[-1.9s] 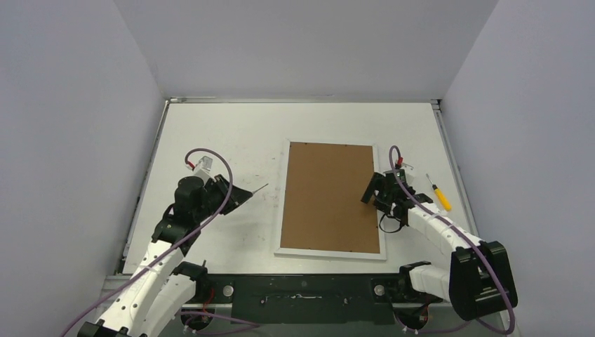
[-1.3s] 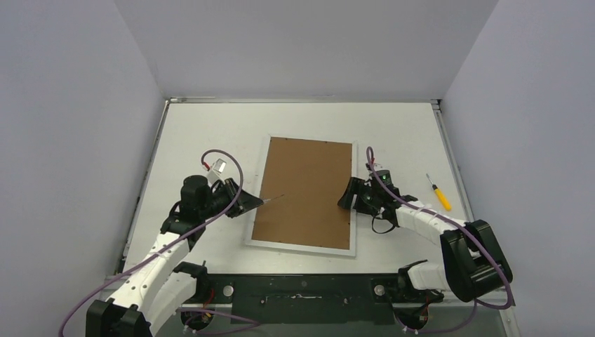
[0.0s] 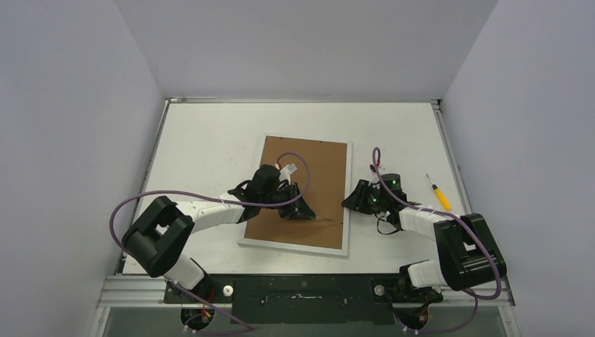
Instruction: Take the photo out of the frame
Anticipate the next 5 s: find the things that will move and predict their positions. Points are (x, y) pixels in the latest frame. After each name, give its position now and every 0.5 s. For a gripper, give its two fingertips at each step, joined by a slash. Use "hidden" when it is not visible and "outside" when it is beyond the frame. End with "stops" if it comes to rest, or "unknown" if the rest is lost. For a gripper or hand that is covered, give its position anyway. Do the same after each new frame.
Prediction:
thin clear-handled screwdriver: (315, 218) (319, 221) (322, 221) (322, 220) (322, 220) (323, 220) (323, 220) (323, 220) (324, 220) (327, 221) (333, 226)
robot's left gripper: (313, 217)/(315, 216) (316, 219)/(318, 218) (319, 220)/(321, 219) (317, 218)/(320, 217) (318, 217)/(320, 216) (319, 218)/(321, 217) (319, 218)/(321, 217) (319, 218)/(321, 217) (320, 219)/(322, 217) (324, 221)/(326, 220) (332, 229)/(334, 227)

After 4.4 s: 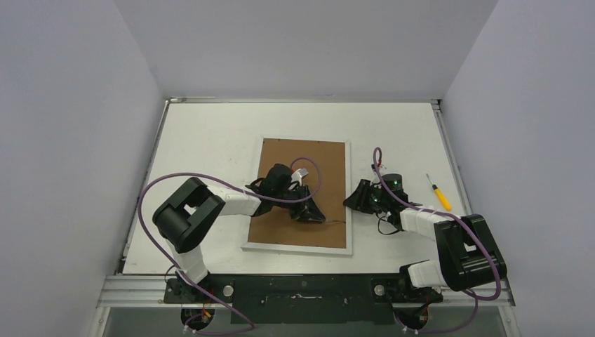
thin clear-handled screwdriver: (326, 221) (333, 226) (338, 224) (345, 222) (333, 222) (326, 221) (325, 218) stops
robot's left gripper: (323, 221)/(325, 219) (332, 229)/(333, 227) (339, 232)/(341, 230) (345, 225)/(347, 223) (325, 224)/(327, 223) (326, 222)/(328, 221) (323, 216)/(325, 215) stops
robot's right gripper: (344, 202)/(350, 204) (348, 202)/(353, 203) (347, 202)/(353, 203) (346, 204)/(352, 206) (345, 201)/(354, 202) (340, 210)/(350, 209) (335, 211)/(343, 210) (329, 214)/(337, 212) (327, 214)/(335, 212) (327, 216)/(335, 214) (332, 209)/(347, 207)

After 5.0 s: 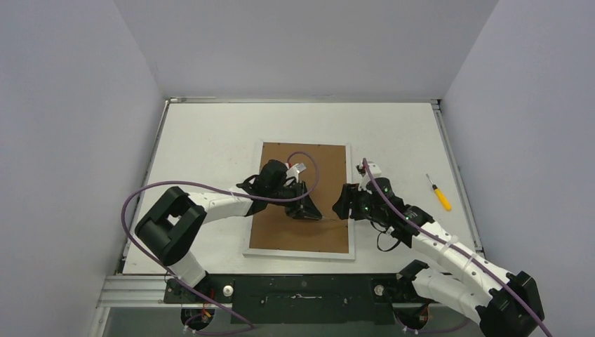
thin clear-handled screwdriver: (322, 218) (323, 221) (325, 224) (326, 224) (326, 224) (326, 224) (327, 223) (328, 223) (330, 225) stops
robot's left gripper: (319, 217)/(321, 216) (321, 223)/(323, 222) (323, 224)/(325, 222) (324, 223)/(326, 221) (324, 222)/(326, 221) (323, 221)/(325, 220) (324, 222)/(326, 220) (326, 222)/(328, 221) (327, 224)/(329, 223) (330, 229)/(332, 227) (332, 227)/(334, 225)
robot's right gripper: (334, 207)/(349, 205) (345, 214)/(353, 215) (343, 214)/(350, 215) (347, 215)/(356, 216) stops

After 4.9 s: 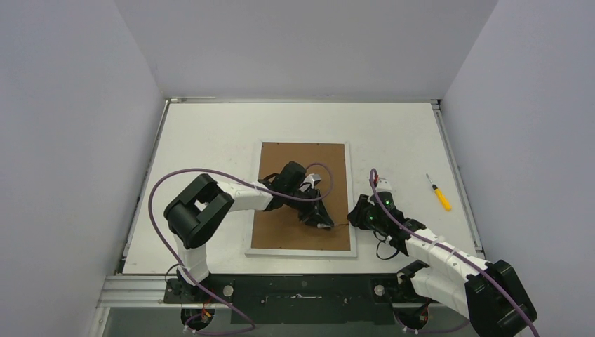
white picture frame with brown backing: (302, 196) (302, 196) (300, 196) (297, 196) (297, 196) (293, 196) (274, 193) stops
thin clear-handled screwdriver: (333, 225) (339, 225) (345, 225) (343, 221) (312, 208) (262, 196) (238, 196) (269, 206) (287, 212) (294, 216) (294, 215)
robot's left gripper: (331, 227)/(334, 225) (336, 227)/(339, 225) (349, 224)/(352, 222) (342, 218)/(344, 216) (311, 207)/(315, 206) (260, 194)/(264, 192) (237, 197)/(240, 196) (265, 201)/(268, 200) (287, 208)/(290, 208) (291, 213)/(294, 212) (296, 210)/(299, 208)
robot's right gripper: (348, 217)/(353, 217) (348, 216)/(353, 217) (344, 218)/(349, 219) (344, 213)/(349, 213) (343, 207)/(352, 208) (338, 211)/(346, 213) (314, 207)/(323, 208) (322, 195)/(332, 197) (319, 197)/(326, 198) stops

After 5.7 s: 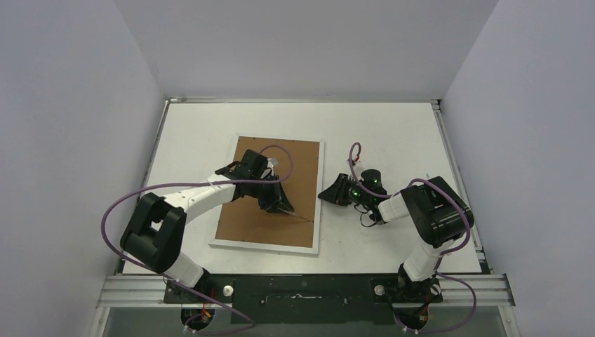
robot's right gripper: (319, 195)/(321, 196) (319, 195)/(321, 196) (319, 195)/(321, 196) (319, 195)/(321, 196) (319, 195)/(321, 196) (319, 195)/(321, 196) (319, 195)/(321, 196) (319, 195)/(321, 196) (317, 198)/(321, 198) (317, 210)/(322, 211) (315, 212)/(319, 212)

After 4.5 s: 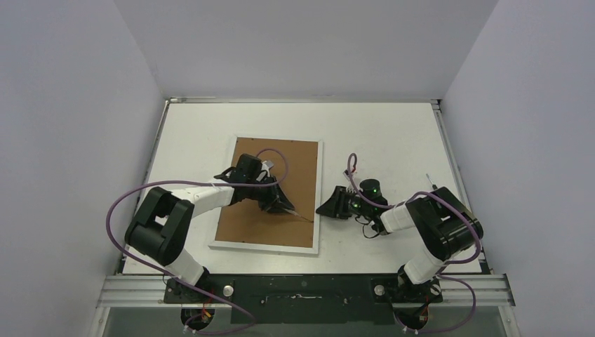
white picture frame with brown backing: (271, 193) (269, 194) (267, 199) (267, 205) (267, 207) (267, 207) (268, 207) (269, 207) stops
thin clear-handled screwdriver: (295, 213) (297, 210) (301, 209) (306, 207) (303, 206) (284, 202) (264, 197) (261, 192) (272, 177) (287, 162) (292, 156)
robot's left gripper: (292, 211)/(294, 209) (295, 208)/(297, 206) (299, 206)/(301, 205) (306, 204)/(309, 203) (307, 204)/(310, 203) (286, 194)/(289, 193) (259, 192)/(262, 191) (255, 192)/(258, 191) (268, 177)/(271, 175) (285, 156)/(288, 154) (290, 151)/(292, 149)
robot's right gripper: (317, 211)/(321, 211) (315, 212)/(319, 212) (313, 212)/(317, 212) (317, 212)/(321, 212) (318, 213)/(323, 213) (323, 202)/(335, 201) (315, 200)/(327, 198) (316, 201)/(322, 202) (315, 207)/(327, 210) (323, 169)/(331, 171) (317, 167)/(322, 170)

